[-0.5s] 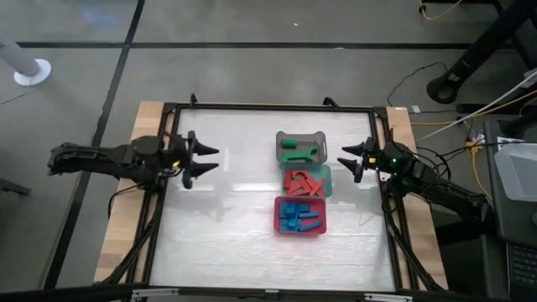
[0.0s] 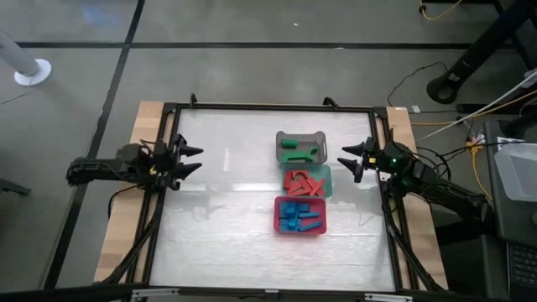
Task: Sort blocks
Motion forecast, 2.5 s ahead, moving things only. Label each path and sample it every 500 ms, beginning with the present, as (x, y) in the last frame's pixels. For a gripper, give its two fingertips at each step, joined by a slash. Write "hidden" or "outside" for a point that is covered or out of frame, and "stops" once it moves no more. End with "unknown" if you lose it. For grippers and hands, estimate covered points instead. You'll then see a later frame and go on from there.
robot's left gripper: (204, 152)/(203, 164) (210, 158)/(209, 169) (214, 163)/(213, 174) stops

